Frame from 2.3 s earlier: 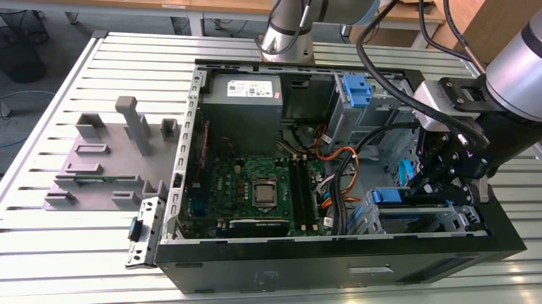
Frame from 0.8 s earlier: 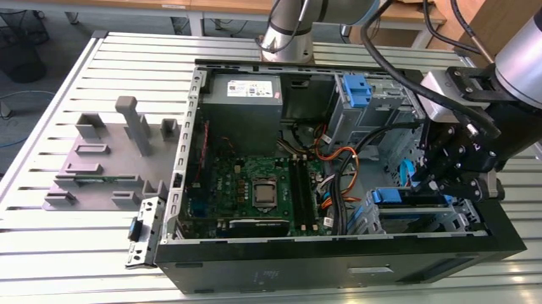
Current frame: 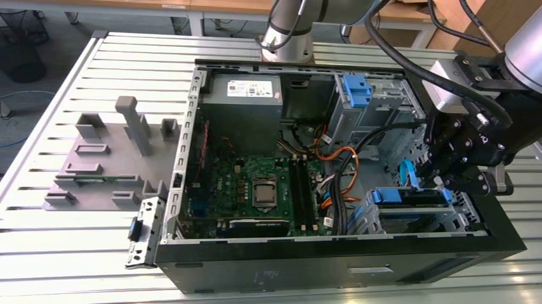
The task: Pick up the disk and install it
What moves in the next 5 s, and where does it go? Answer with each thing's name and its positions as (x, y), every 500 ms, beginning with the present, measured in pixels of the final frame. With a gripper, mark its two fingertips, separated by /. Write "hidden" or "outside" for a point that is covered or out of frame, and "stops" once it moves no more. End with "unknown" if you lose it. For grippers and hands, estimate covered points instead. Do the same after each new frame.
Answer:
black robot gripper: (422, 182)/(419, 171) (422, 182)/(420, 171) (425, 182)/(423, 171) (426, 181)/(424, 172) (426, 180)/(424, 173) (426, 180)/(424, 173) (427, 179)/(425, 173) (428, 179)/(426, 172) (429, 178)/(427, 171) stops

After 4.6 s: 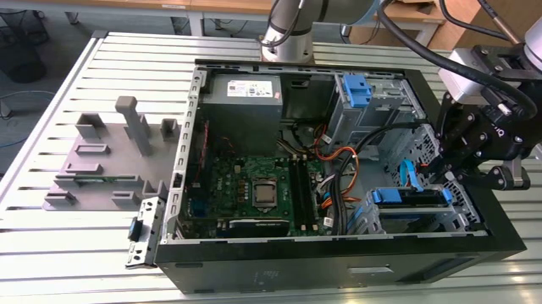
black power connector with orange wires: (431, 175) (433, 174) (434, 172) (437, 171) (441, 171) (444, 171) (444, 172) (445, 173) (445, 173) (442, 175) (438, 176)
black robot gripper: (431, 177)/(429, 170) (432, 176)/(430, 168) (434, 175)/(431, 167) (437, 174)/(434, 166) (440, 173)/(437, 165) (443, 173)/(440, 165) (443, 174)/(441, 167) (444, 175)/(441, 167) (444, 175)/(441, 167) (441, 177)/(439, 169) (437, 178)/(435, 170)

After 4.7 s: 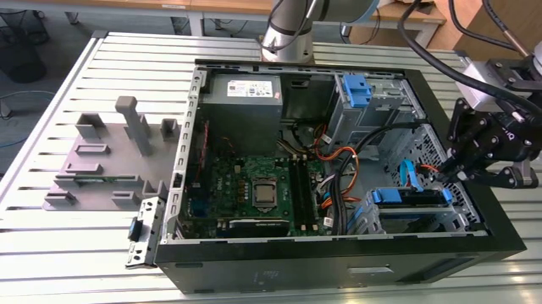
black power connector with orange wires: (441, 176) (435, 176) (432, 177) stops
black robot gripper: (440, 177)/(438, 170) (435, 178)/(433, 171) (432, 178)/(429, 171) stops

